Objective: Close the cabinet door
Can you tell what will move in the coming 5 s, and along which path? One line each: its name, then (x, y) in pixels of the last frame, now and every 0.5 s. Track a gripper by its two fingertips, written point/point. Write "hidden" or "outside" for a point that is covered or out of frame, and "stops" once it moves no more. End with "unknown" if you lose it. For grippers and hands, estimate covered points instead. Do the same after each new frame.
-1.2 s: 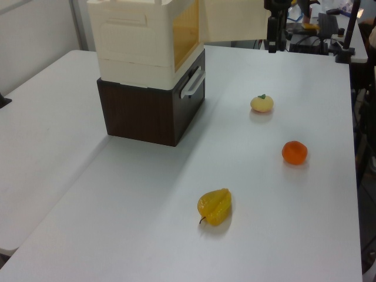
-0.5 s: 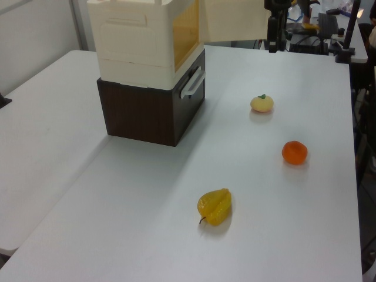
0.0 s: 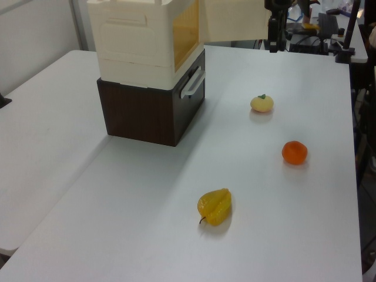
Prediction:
cream cabinet door with orange handle: (239, 16) (239, 16) (239, 16) (239, 16) (239, 16) (239, 16) (239, 16) (240, 18) (226, 29) (195, 35) (188, 35)
gripper: (278, 42)/(274, 52) (276, 50)/(276, 52) (275, 50)/(275, 50) (266, 24)/(266, 24) outside outside outside outside (227, 10)/(226, 11) (210, 15)/(210, 15) (207, 18)/(207, 18)

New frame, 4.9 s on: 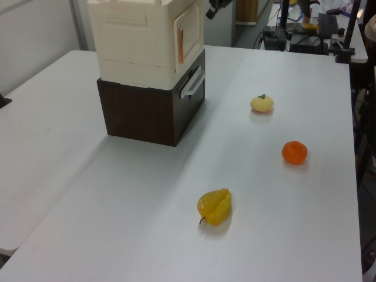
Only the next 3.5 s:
gripper: (209, 18)/(209, 18) (193, 21)/(193, 21) (190, 18)/(190, 18) (195, 27)/(194, 27) (233, 45)/(233, 45) (259, 53)/(259, 54) (269, 52)/(267, 56) (271, 44)/(267, 56)

